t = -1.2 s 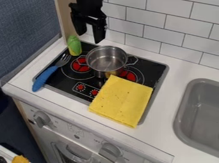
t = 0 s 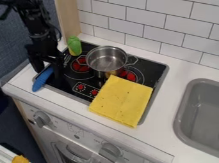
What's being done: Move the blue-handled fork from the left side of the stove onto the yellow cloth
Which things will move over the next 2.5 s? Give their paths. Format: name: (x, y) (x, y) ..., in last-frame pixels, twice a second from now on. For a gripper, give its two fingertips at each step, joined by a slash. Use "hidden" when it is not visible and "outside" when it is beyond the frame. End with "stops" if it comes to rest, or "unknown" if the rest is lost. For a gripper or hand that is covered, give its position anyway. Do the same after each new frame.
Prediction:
blue-handled fork: (50, 72) (51, 74) (57, 67) (85, 68) (112, 84) (118, 94)
black robot gripper: (39, 72)/(57, 78) (44, 75)/(58, 80) (53, 66)/(63, 70) (81, 67)/(91, 72) (107, 83)/(118, 88) (107, 91)/(125, 99)

